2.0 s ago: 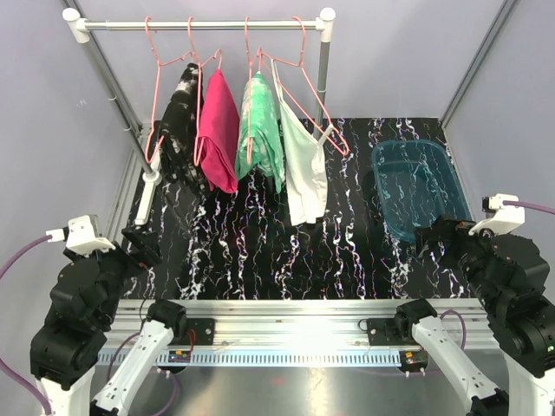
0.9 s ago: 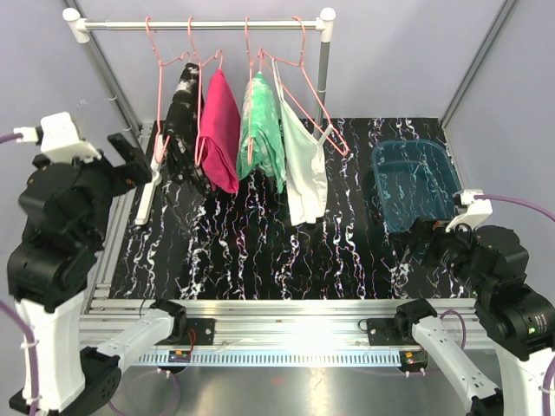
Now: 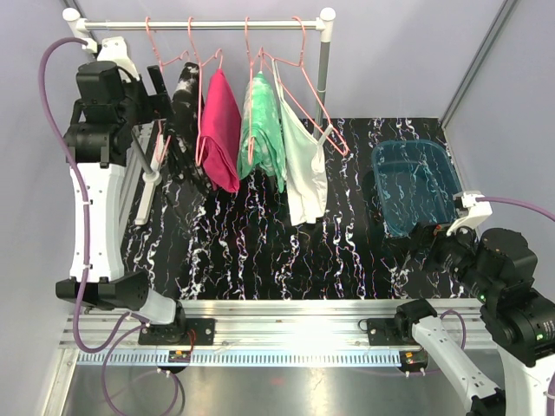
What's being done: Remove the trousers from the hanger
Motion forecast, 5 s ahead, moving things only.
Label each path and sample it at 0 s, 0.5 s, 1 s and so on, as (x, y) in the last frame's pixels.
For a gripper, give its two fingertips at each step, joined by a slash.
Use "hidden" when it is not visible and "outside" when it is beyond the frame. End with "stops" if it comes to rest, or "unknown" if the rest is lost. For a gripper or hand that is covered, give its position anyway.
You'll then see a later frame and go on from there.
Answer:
black and white patterned trousers: (182, 132) (182, 132) (180, 133) (179, 132) (177, 113) (168, 131) (176, 218) (212, 236) (252, 235) (294, 215) (286, 183)
pink wire hanger: (166, 93) (165, 92) (159, 92) (155, 87) (151, 75) (133, 93) (148, 190) (186, 220) (225, 212) (267, 181) (255, 159)
robot's left gripper: (131, 105)/(168, 99) (159, 114)/(166, 113) (163, 107)/(163, 107) (159, 102)/(159, 102) (155, 86)/(155, 86) (141, 108)/(141, 108) (156, 203)/(156, 203) (192, 243)/(192, 243) (223, 229)/(223, 229) (264, 203)/(264, 203) (260, 181)/(260, 181)
robot's right gripper: (386, 240)/(418, 236) (382, 242)/(414, 238) (379, 244)/(410, 240) (379, 243)/(409, 239) (375, 242)/(405, 237) (365, 223)/(393, 215) (359, 229)/(385, 215) (345, 241)/(368, 219) (344, 230)/(370, 211) (341, 220)/(366, 197) (311, 233)/(339, 205)

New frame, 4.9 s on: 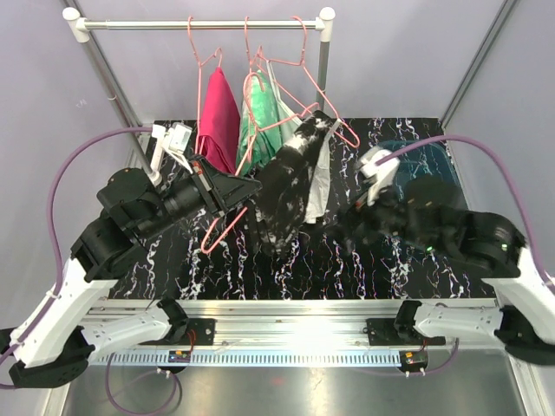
black and white patterned trousers: (287, 184) (276, 179) (280, 179) (278, 178) (276, 173) (276, 186) (295, 179) (354, 141) (411, 138) (445, 171) (455, 194)
pink wire hanger: (257, 159) (244, 158) (250, 158) (249, 159) (247, 154) (238, 172) (238, 194) (240, 218) (243, 227) (251, 233) (258, 238)
robot's left gripper: (260, 182)/(260, 182) (250, 175)/(250, 175) (259, 176)/(259, 176) (260, 176)/(260, 176) (261, 174)/(261, 174) (253, 187)/(253, 187) (249, 215)/(249, 215) (244, 238)/(244, 238) (243, 247)/(243, 247) (253, 253)/(253, 253) (258, 257)/(258, 257)
robot's right gripper: (321, 228)/(349, 202) (256, 237)/(289, 208) (246, 216)/(280, 194) (254, 212)/(285, 193) (259, 191)/(268, 184) (276, 176)/(277, 176) (302, 145)/(302, 144) (377, 84)/(378, 83) (445, 86)/(446, 86) (484, 125)/(484, 125) (485, 169)/(485, 169)

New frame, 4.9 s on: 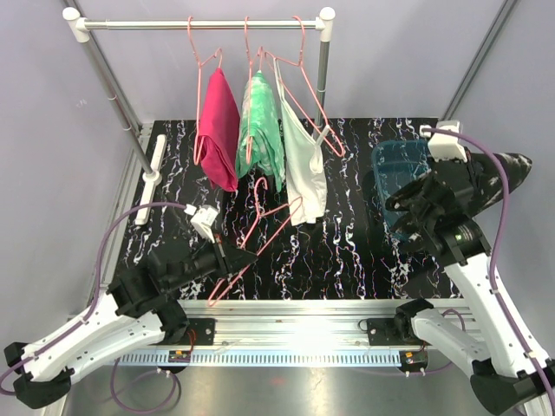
black and white patterned trousers: (456, 194) (450, 193) (438, 188) (430, 184) (425, 185) (421, 187) stops
pink wire hanger: (258, 237) (263, 239) (266, 238) (266, 238) (260, 235) (252, 231) (236, 229) (171, 184) (117, 128) (112, 109) (151, 111)
robot's left gripper: (257, 255)/(257, 255) (262, 257)/(262, 257) (263, 257)/(263, 257) (264, 256)/(264, 256) (259, 255)/(259, 255) (251, 253)/(251, 253) (235, 256)/(235, 256) (174, 223)/(174, 223) (140, 151)/(140, 151) (118, 124)/(118, 124) (166, 133)/(166, 133)
robot's right gripper: (481, 164)/(482, 164) (483, 161)/(484, 161) (432, 148)/(432, 148) (396, 157)/(396, 157) (386, 159)/(393, 159) (414, 133)/(439, 144) (405, 169)/(423, 184) (417, 138)/(439, 159) (416, 153)/(447, 165) (406, 177)/(438, 184) (390, 195)/(418, 195)

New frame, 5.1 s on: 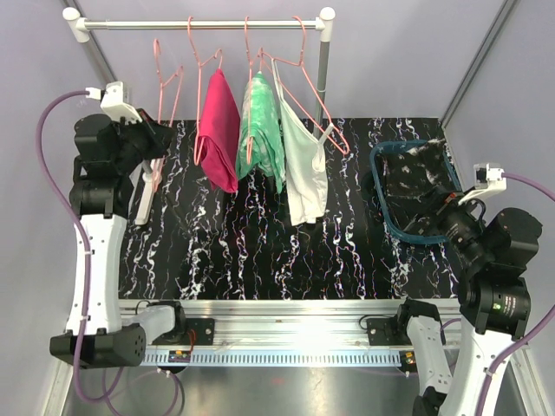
pink wire hanger: (165, 113) (148, 74) (147, 85) (163, 85) (159, 85) stops
magenta trousers: (219, 133) (219, 133) (219, 133) (219, 133) (219, 133) (219, 133) (218, 136) (218, 139) (218, 135) (213, 129) (201, 154)
pink wire hanger: (205, 92) (205, 92) (205, 92) (205, 92) (205, 92) (205, 92) (204, 93) (205, 91) (202, 87) (187, 83) (165, 116)
robot's left gripper: (174, 129)/(174, 129) (158, 91)/(158, 91) (158, 105)/(164, 103) (143, 109)/(176, 103) (177, 110)/(213, 109) (193, 113)/(205, 112) (203, 114)/(203, 114) (207, 109)/(207, 109) (205, 104)/(205, 104) (192, 106)/(192, 106) (174, 143)/(174, 143)
robot's right gripper: (387, 198)/(415, 197) (379, 208)/(407, 202) (376, 209)/(404, 203) (383, 203)/(411, 202) (384, 208)/(409, 209) (384, 209)/(409, 210) (384, 209)/(409, 211) (384, 212)/(410, 213) (385, 212)/(411, 213) (374, 213)/(401, 207) (340, 193)/(365, 177)

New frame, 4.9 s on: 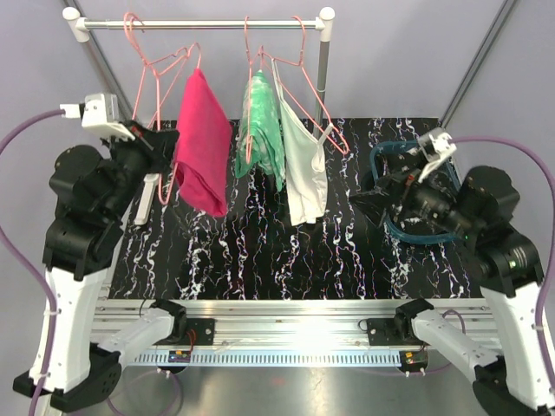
magenta trousers: (203, 145) (191, 191) (197, 221) (194, 222) (199, 221) (209, 210) (216, 206) (212, 197) (211, 200) (217, 203) (223, 201)
pink wire hanger: (167, 106) (156, 158) (162, 186) (161, 189) (164, 190) (164, 187) (170, 186) (171, 182) stops
robot's left gripper: (176, 131)/(176, 131) (165, 184)/(165, 184) (172, 208)/(172, 208) (171, 210)/(171, 210) (174, 212)/(174, 212) (172, 214)/(172, 214) (179, 213)/(179, 213) stops
robot's right gripper: (349, 198)/(374, 182) (271, 220)/(293, 191) (181, 254)/(205, 221) (168, 248)/(192, 214) (182, 229)/(182, 229) (186, 220)/(187, 220) (190, 224)/(194, 217) (185, 223)/(195, 206) (189, 231)/(197, 210) (198, 231)/(206, 205) (208, 227)/(215, 201)

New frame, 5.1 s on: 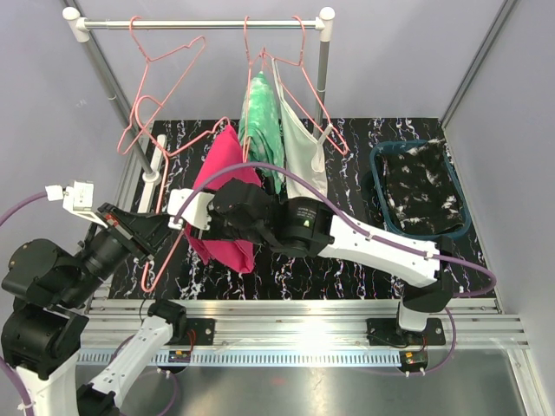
magenta trousers: (224, 201) (210, 192) (198, 185) (199, 188) (208, 196) (232, 162) (314, 123) (411, 108) (467, 148) (469, 193) (441, 192)
pink wire hanger: (174, 184) (169, 180) (160, 177) (161, 177) (170, 173) (168, 176) (166, 185) (166, 185) (168, 184) (174, 182) (181, 182)
robot's left gripper: (182, 213)/(182, 213) (180, 210)/(180, 210) (174, 206)/(174, 206) (170, 205)/(170, 205) (176, 201)/(176, 201) (170, 208)/(170, 208) (166, 215)/(166, 215) (165, 216)/(165, 216) (168, 214)/(168, 214) (174, 213)/(174, 213) (181, 211)/(181, 211)
robot's right gripper: (210, 223)/(214, 204) (199, 219)/(205, 198) (182, 208)/(185, 199) (186, 199)/(187, 198) (203, 184)/(204, 183) (230, 132)/(231, 131) (334, 83)/(335, 82) (433, 61)/(434, 61) (471, 111)/(472, 111) (476, 168)/(477, 168) (429, 164)/(430, 164)

